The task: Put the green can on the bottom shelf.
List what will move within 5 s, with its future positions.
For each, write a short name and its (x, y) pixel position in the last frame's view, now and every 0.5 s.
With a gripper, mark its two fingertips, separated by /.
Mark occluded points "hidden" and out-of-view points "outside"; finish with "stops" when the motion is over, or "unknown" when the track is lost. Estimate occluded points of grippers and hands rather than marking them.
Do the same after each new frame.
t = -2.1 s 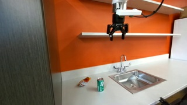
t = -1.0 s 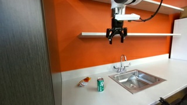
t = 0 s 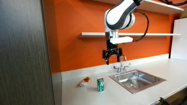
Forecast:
gripper: (118, 62)/(108, 64) (116, 69)/(107, 73) (115, 76)/(105, 80) (114, 82)/(105, 86) (113, 85)/(103, 89) (109, 86)/(99, 89) (107, 84)/(98, 86) (107, 81)/(98, 83) stops

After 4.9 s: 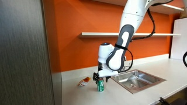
green soda can: (101, 85) (101, 85) (101, 85) (102, 83) (103, 79) (106, 72) (108, 64) (110, 52) (111, 39) (110, 27) (108, 20)
gripper: (106, 82)/(97, 83) (105, 81)/(96, 83) (104, 83)/(98, 84) (104, 82)/(98, 84) (106, 78)/(100, 79) (108, 71)/(101, 72) (111, 62)/(104, 63) (114, 51)/(106, 52) (114, 37)/(107, 38) (114, 25)/(107, 26) (111, 18)/(104, 18)

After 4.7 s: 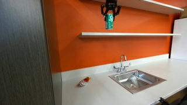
green soda can: (109, 22) (106, 19) (103, 20) (101, 22) (101, 24) (100, 26) (100, 27) stops
gripper: (113, 21)/(106, 21) (109, 18)/(103, 18) (106, 19)/(100, 19) (104, 21)/(98, 21) (104, 23)/(98, 23) (103, 25)/(98, 25) (103, 26)/(97, 26) (103, 27)/(97, 27) stops

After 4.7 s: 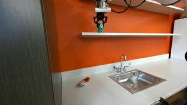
gripper: (103, 27)/(98, 27) (104, 27)/(96, 28) (104, 27)/(96, 27) (105, 26)/(97, 27) (105, 26)/(97, 27) (107, 23)/(98, 24) (110, 22)/(101, 22) (113, 23)/(103, 23) (118, 26)/(107, 26) (125, 30)/(113, 31) (131, 34)/(118, 35)

